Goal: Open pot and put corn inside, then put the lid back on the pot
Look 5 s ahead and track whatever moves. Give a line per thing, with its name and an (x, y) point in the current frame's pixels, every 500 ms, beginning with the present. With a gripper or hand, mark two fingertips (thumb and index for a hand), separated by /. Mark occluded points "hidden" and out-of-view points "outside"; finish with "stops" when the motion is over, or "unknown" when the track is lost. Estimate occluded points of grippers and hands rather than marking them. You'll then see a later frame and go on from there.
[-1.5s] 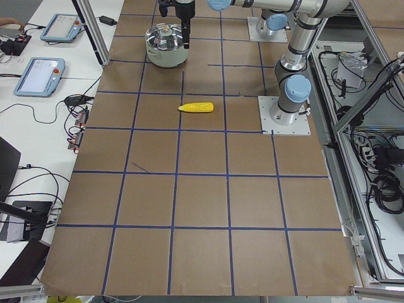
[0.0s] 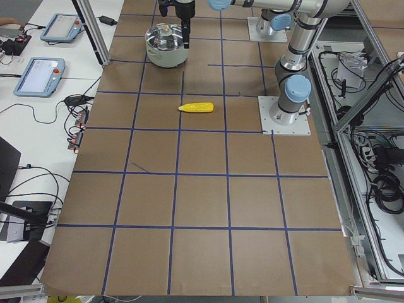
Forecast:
right gripper: (186, 49)/(186, 42) (186, 49)/(186, 42) (186, 49)/(186, 42) (186, 49)/(186, 42) (186, 49)/(186, 42) (186, 49)/(186, 42) (188, 59)/(187, 53) (190, 73)/(188, 67) (193, 86)/(190, 81) (195, 99)/(193, 92) (198, 111)/(196, 104)

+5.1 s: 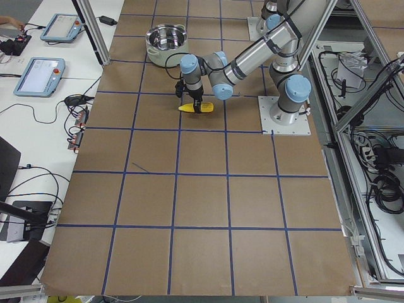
yellow corn cob: (197, 107) (187, 92) (177, 76) (172, 62) (168, 48) (164, 36) (166, 41) (167, 45) stops
right gripper: (198, 113)/(197, 105) (189, 96)/(188, 89) (180, 79)/(179, 73) (175, 64)/(173, 59) (170, 51)/(169, 45) (166, 38)/(165, 33) (164, 39)/(164, 33) (161, 40)/(162, 33) (170, 43)/(171, 37) (181, 46)/(182, 40) (188, 49)/(188, 42)
human hand: (18, 27)/(23, 30) (11, 28)/(18, 27) (4, 29)/(12, 24) (5, 30)/(14, 25) (7, 30)/(17, 25) stops

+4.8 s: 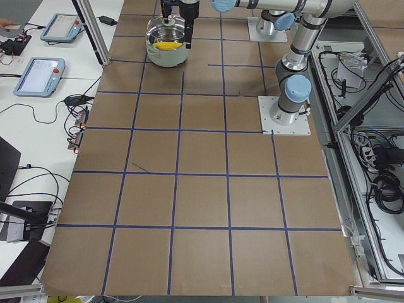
glass pot lid: (167, 27) (166, 30) (165, 33) (164, 35) stops
left gripper: (167, 23)/(167, 20) (165, 26)/(165, 23) (164, 29)/(164, 25) stops

